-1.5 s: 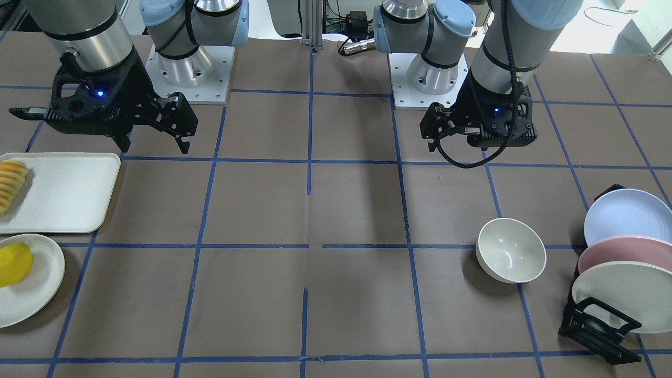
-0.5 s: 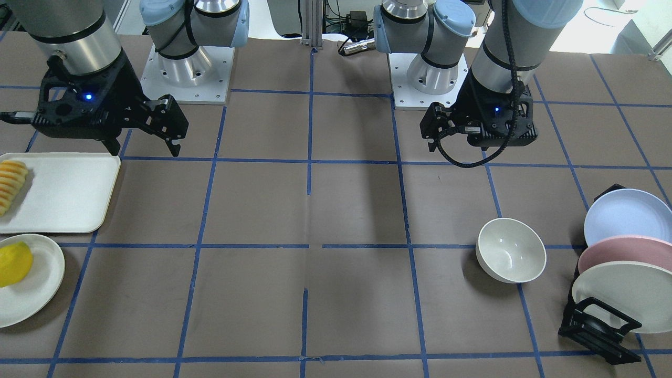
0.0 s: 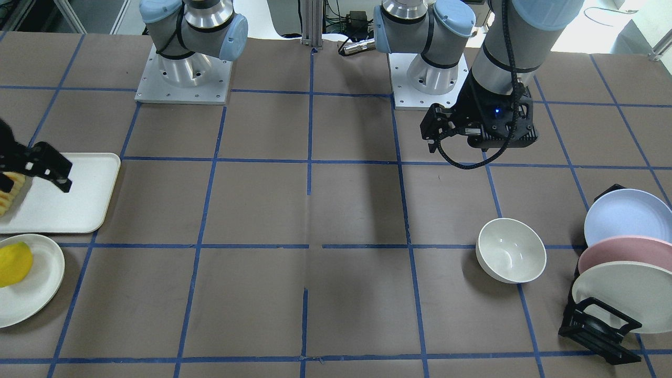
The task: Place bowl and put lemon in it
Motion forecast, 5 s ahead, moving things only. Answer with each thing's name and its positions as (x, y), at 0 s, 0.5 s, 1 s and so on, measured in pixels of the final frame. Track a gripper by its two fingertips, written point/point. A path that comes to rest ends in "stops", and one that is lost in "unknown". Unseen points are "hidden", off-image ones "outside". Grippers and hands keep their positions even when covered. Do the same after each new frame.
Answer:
yellow lemon: (10, 264) (10, 264) (10, 264) (6, 256) (6, 244) (30, 222) (67, 205) (139, 202) (150, 202) (154, 203) (157, 204)
robot's left gripper: (479, 149)/(432, 150) (486, 150)/(439, 152) (490, 156)/(443, 158) (513, 171)/(467, 176) (539, 176)/(495, 182) (556, 178)/(512, 183) (565, 187)/(522, 192) (577, 204)/(536, 210) (600, 224)/(561, 231) (598, 240)/(561, 248) (585, 246)/(550, 253)
robot's right gripper: (42, 208)/outside (24, 251)/outside (35, 267)/outside (33, 266)/(6, 270) (19, 250)/outside (45, 217)/(13, 220) (97, 207)/(65, 207) (168, 205)/(136, 203) (183, 205)/(152, 203) stops

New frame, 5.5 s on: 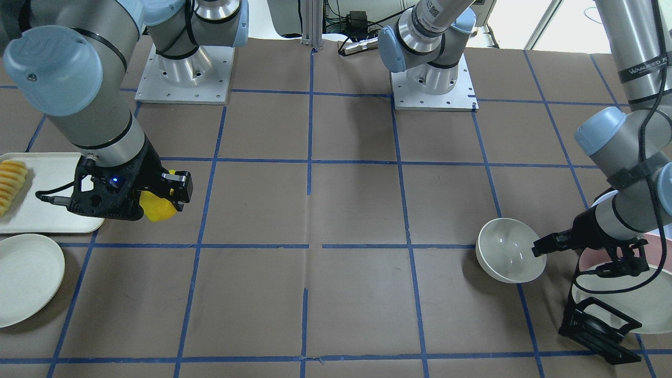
white bowl: (510, 250) (510, 250) (509, 251) (499, 262) (434, 260) (349, 254) (320, 243) (307, 232) stops
yellow lemon: (156, 204) (156, 204) (156, 204) (156, 204) (156, 204) (156, 204) (156, 204) (158, 204) (164, 207) (207, 217) (259, 228)
robot's left gripper: (569, 246)/(535, 253) (551, 251)/(524, 256) (532, 256)/(531, 256) (522, 260)/(522, 260) (461, 262)/(461, 262) (379, 256)/(379, 256) (340, 236)/(340, 236) (341, 231)/(332, 232) (375, 234)/(335, 237) (446, 223)/(399, 226) (494, 175)/(444, 179)
robot's right gripper: (182, 206)/(150, 204) (181, 206)/(150, 204) (182, 206)/(151, 204) (183, 207)/(151, 204) (182, 207)/(151, 204) (182, 207)/(151, 204) (182, 207)/(150, 204) (181, 207)/(150, 204) (186, 209)/(154, 206) (249, 224)/(219, 221) (310, 232)/(283, 231)

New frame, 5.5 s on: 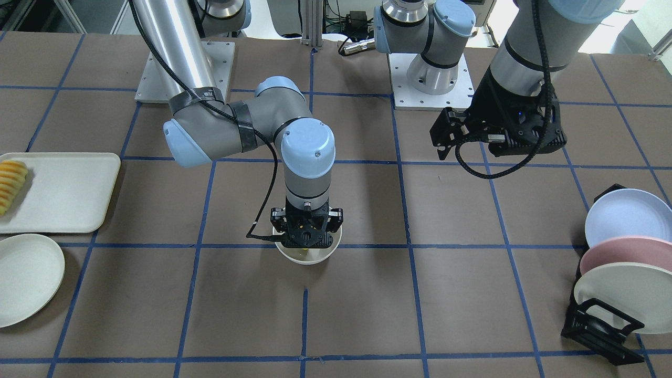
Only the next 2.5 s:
robot's right gripper: (319, 235)/(295, 234) (321, 238)/(295, 237) (320, 220)/(277, 219) (243, 160)/(192, 155) (197, 146)/(144, 139) (194, 146)/(140, 140)

